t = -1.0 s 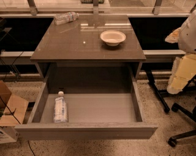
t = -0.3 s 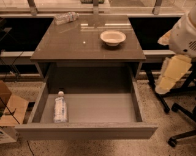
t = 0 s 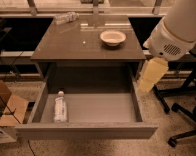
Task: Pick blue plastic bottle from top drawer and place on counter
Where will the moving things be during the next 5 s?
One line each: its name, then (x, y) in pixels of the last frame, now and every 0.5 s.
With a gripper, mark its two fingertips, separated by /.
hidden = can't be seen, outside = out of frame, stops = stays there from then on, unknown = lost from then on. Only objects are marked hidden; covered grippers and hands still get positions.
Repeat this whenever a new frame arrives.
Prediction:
blue-labelled plastic bottle: (61, 110) (61, 110) (61, 110) (61, 110) (61, 110) (61, 110) (61, 110) (61, 110) (61, 110) (63, 109) (67, 107)
yellow-fingered robot gripper: (141, 93)/(144, 46) (108, 99)/(115, 53) (98, 101)/(106, 55) (90, 101)/(99, 61) (78, 101)/(89, 69) (64, 104)/(81, 78) (53, 107)/(78, 86) (46, 112)/(74, 94) (45, 116)/(72, 99) (54, 112)/(72, 99) (58, 108)/(70, 99)

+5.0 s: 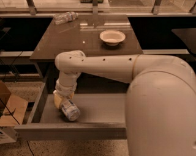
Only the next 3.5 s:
blue-labelled plastic bottle: (67, 107) (78, 93) (89, 77) (92, 56) (89, 38) (85, 34) (81, 39) (78, 42)
yellow-fingered robot gripper: (58, 108)/(70, 99) (69, 94)/(78, 86) (79, 79)/(87, 70) (84, 60)/(91, 50) (81, 43)/(88, 34) (78, 39)/(85, 30) (75, 43)/(80, 34) (71, 48)/(77, 38)

